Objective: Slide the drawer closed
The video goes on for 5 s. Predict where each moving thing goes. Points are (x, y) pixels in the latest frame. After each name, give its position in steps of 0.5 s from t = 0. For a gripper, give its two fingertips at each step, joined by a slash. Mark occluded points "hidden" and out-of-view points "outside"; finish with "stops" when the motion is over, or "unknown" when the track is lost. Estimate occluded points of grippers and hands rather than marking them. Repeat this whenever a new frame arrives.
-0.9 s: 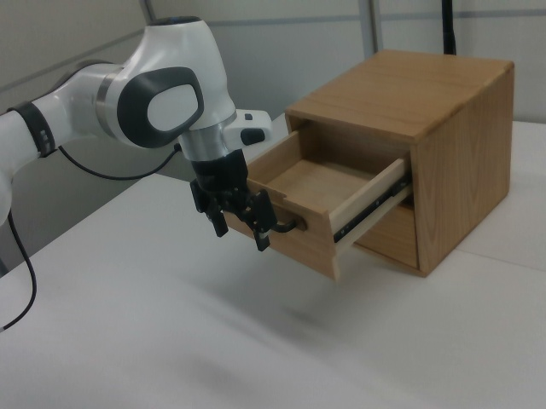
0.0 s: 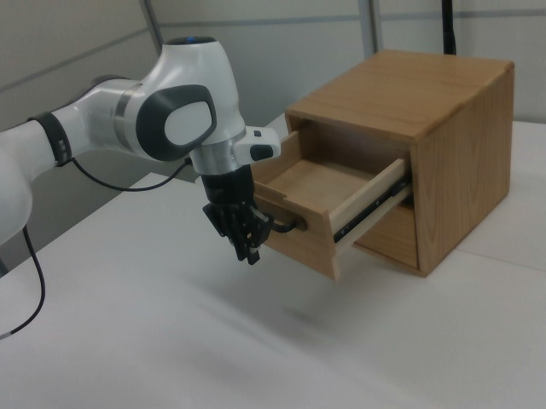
wooden drawer with black handle: (314, 198) (314, 198) (332, 184) (347, 173) (357, 165) (367, 158) (370, 155) (373, 153) stops
gripper: (256, 261)/(244, 257) (267, 245)/(267, 245) (290, 228)/(289, 228) (301, 203)/(301, 203) (319, 177)/(319, 177) (339, 164)/(339, 164) (344, 152)/(344, 152) (352, 151)/(351, 151) (357, 145)/(356, 145) (359, 150)/(359, 150) (333, 200)/(332, 200)

